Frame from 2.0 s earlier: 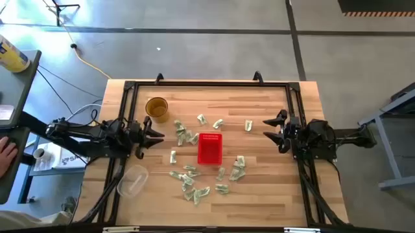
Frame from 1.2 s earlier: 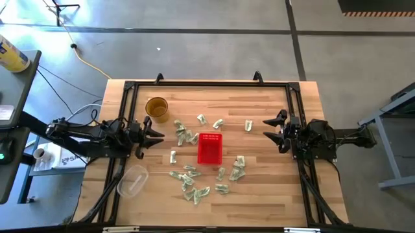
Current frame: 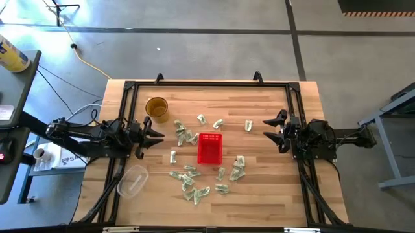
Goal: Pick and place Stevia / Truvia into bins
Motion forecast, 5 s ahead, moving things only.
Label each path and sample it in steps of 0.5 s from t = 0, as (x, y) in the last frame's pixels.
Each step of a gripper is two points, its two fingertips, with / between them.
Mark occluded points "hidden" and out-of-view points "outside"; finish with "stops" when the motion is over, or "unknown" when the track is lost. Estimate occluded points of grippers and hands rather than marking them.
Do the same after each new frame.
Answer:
green and white sweetener packet: (248, 126) (248, 126) (248, 126) (248, 126) (248, 126) (248, 126) (248, 126) hidden hidden hidden (207, 153)
robot's left gripper: (164, 137)/(163, 141) (163, 130)/(162, 130) (160, 115)/(158, 114) (160, 115)/(159, 113) (162, 121)/(162, 120) (162, 121)/(162, 120) (163, 123)/(163, 122) (163, 123)/(163, 123) (163, 122)/(163, 122) (161, 119)/(162, 118) (165, 124)/(167, 124)
robot's right gripper: (263, 132)/(263, 122) (263, 132)/(263, 122) (269, 122)/(267, 115) (290, 105)/(283, 101) (257, 118)/(260, 120) (250, 126)/(259, 126) (243, 126)/(252, 125) (245, 129)/(250, 128) (219, 123)/(219, 123) (210, 145)/(211, 143) (216, 123)/(221, 113)

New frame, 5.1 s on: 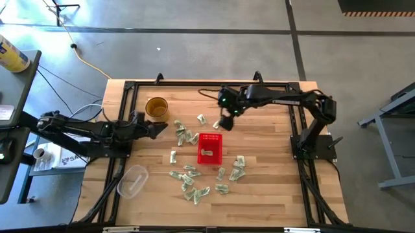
robot's left gripper: (166, 123)/(169, 125) (175, 130)/(178, 134) (175, 130)/(178, 133) (170, 129)/(172, 132) (173, 125)/(176, 129) (178, 122)/(184, 128) (183, 121)/(186, 127) (180, 127)/(183, 135) (182, 126)/(185, 133) (179, 124)/(181, 130) (176, 130)/(179, 137)
robot's right gripper: (225, 122)/(230, 113) (245, 154)/(248, 144) (237, 162)/(246, 157) (237, 163)/(244, 160) (236, 142)/(242, 135) (250, 139)/(255, 130) (254, 132)/(259, 124) (255, 127)/(260, 119) (253, 126)/(259, 118) (251, 125)/(257, 118) (249, 125)/(255, 118)

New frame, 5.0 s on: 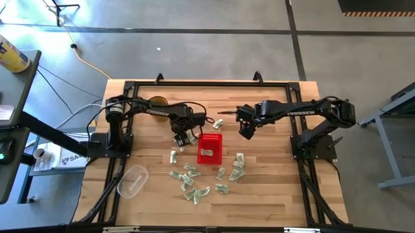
green and white sweetener packet: hidden hidden hidden hidden hidden hidden hidden hidden (186, 133) hidden (209, 146)
robot's left gripper: (176, 130)/(179, 137) (178, 132)/(179, 134) (177, 130)/(180, 139) (172, 137)/(173, 142) (178, 135)/(178, 136) (186, 123)/(187, 132) (174, 121)/(173, 129) (178, 125)/(176, 134) (180, 124)/(179, 130) (184, 120)/(184, 120) (207, 135)/(206, 138)

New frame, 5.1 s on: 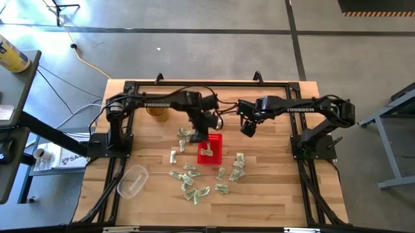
green and white sweetener packet: (218, 124) (218, 124) (218, 124) (218, 124) (218, 124) (217, 125) (213, 133) (213, 140) (217, 143) stops
robot's left gripper: (208, 139)/(207, 141) (201, 141)/(201, 145) (190, 139)/(193, 144) (175, 143)/(179, 145) (174, 142)/(178, 145) (173, 142)/(177, 144) (170, 140)/(173, 143) (165, 142)/(168, 145) (164, 149)/(168, 151) (162, 164)/(171, 166) (168, 158)/(178, 160)
robot's right gripper: (250, 124)/(255, 116) (255, 143)/(258, 134) (242, 156)/(245, 148) (232, 132)/(233, 123) (220, 128)/(219, 119) (219, 129)/(219, 125) (209, 119)/(210, 119) (210, 142)/(212, 136) (227, 139)/(235, 128) (250, 144)/(256, 132) (257, 144)/(265, 134)

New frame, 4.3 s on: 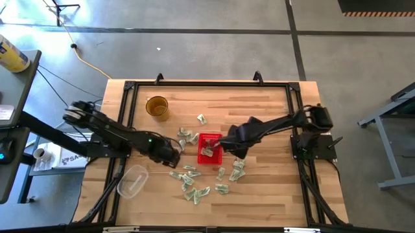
green and white sweetener packet: hidden hidden hidden hidden (213, 145) (213, 147) (212, 151) stops
robot's left gripper: (162, 159)/(168, 162) (170, 155)/(180, 158) (166, 157)/(174, 160) (181, 155)/(182, 156) (209, 150)/(209, 151) (204, 148)/(209, 153) (179, 151)/(186, 160) (173, 144)/(180, 150) (159, 132)/(166, 138) (150, 127)/(158, 133) (147, 122)/(155, 128)
robot's right gripper: (245, 142)/(251, 131) (257, 143)/(264, 132) (256, 145)/(264, 135) (254, 151)/(262, 142) (256, 157)/(265, 149) (257, 160)/(266, 152) (247, 166)/(254, 156) (237, 162)/(247, 157) (233, 157)/(243, 153) (235, 161)/(243, 159) (237, 154)/(237, 153)

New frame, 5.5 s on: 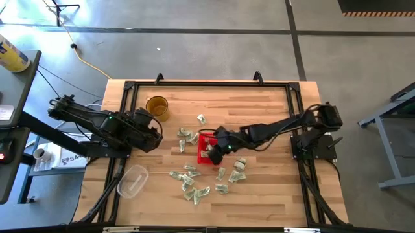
green and white sweetener packet: (182, 146) hidden hidden hidden hidden hidden hidden hidden hidden hidden (204, 153)
robot's left gripper: (151, 124)/(158, 129) (163, 133)/(171, 138) (172, 140)/(179, 145) (178, 146)/(184, 151) (180, 148)/(187, 152) (184, 143)/(189, 146) (183, 143)/(186, 144) (190, 143)/(190, 143) (206, 153)/(207, 155) (198, 157)/(200, 162) (177, 156)/(180, 162)
robot's right gripper: (211, 151)/(211, 151) (207, 144)/(213, 137) (237, 129)/(247, 122) (245, 138)/(255, 130) (247, 138)/(256, 130) (245, 133)/(256, 126) (245, 134)/(256, 126) (246, 133)/(256, 126) (248, 134)/(257, 125) (255, 155)/(261, 145) (240, 168)/(244, 157)

